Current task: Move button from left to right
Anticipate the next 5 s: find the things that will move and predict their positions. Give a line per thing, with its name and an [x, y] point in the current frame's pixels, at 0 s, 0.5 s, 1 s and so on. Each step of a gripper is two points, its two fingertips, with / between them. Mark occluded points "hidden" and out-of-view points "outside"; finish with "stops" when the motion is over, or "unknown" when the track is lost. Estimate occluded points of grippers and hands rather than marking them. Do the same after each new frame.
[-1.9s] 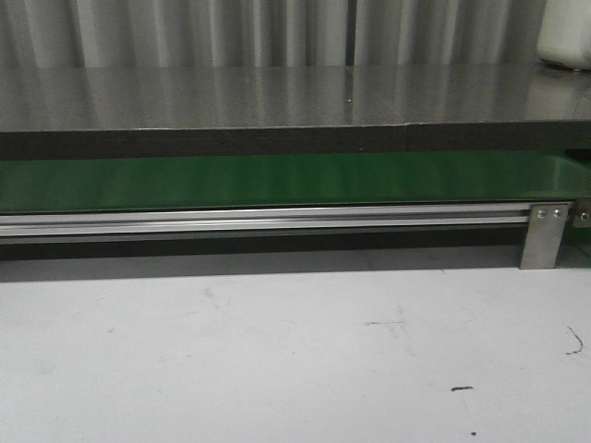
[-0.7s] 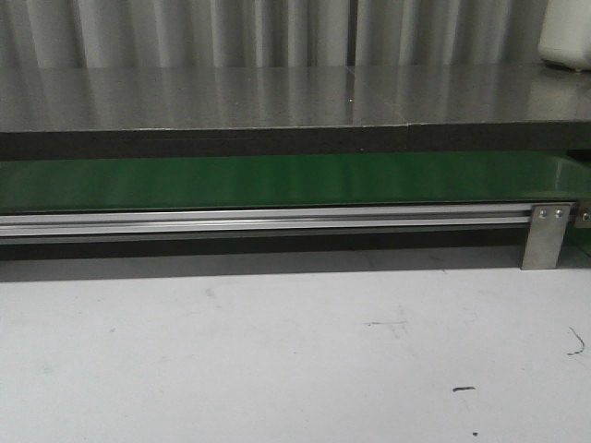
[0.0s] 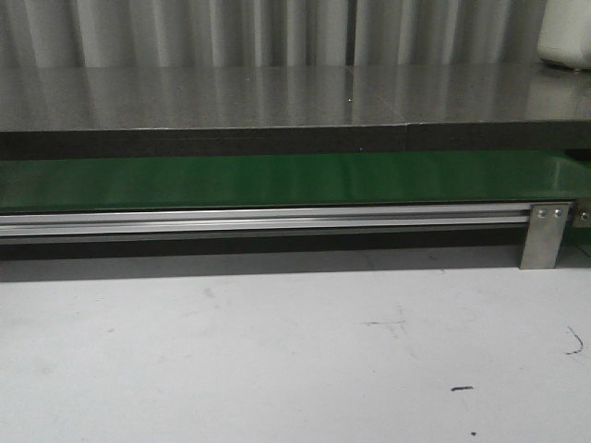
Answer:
black push button with orange cap: hidden hidden [3, 159] [16, 164] [43, 168] [81, 168] [123, 167] [165, 166] [207, 165] [248, 164] [288, 163]

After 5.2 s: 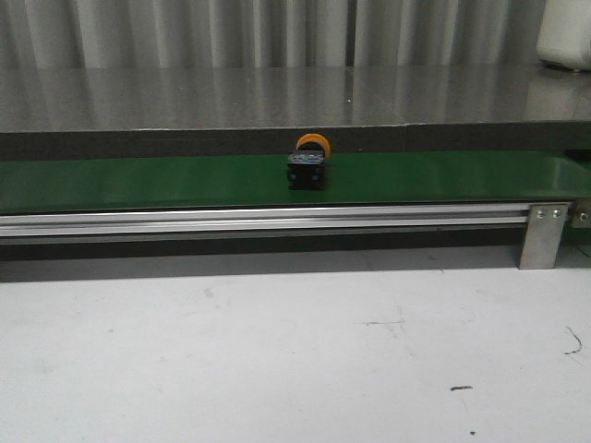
black push button with orange cap: [308, 162] [350, 161] [392, 160] [433, 158] [468, 154] [494, 142] [515, 132] hidden hidden hidden hidden
right gripper: outside outside outside outside [470, 93]/[544, 92] [479, 118]/[538, 117] [488, 139]/[533, 139] outside outside outside [574, 48]/[589, 46]

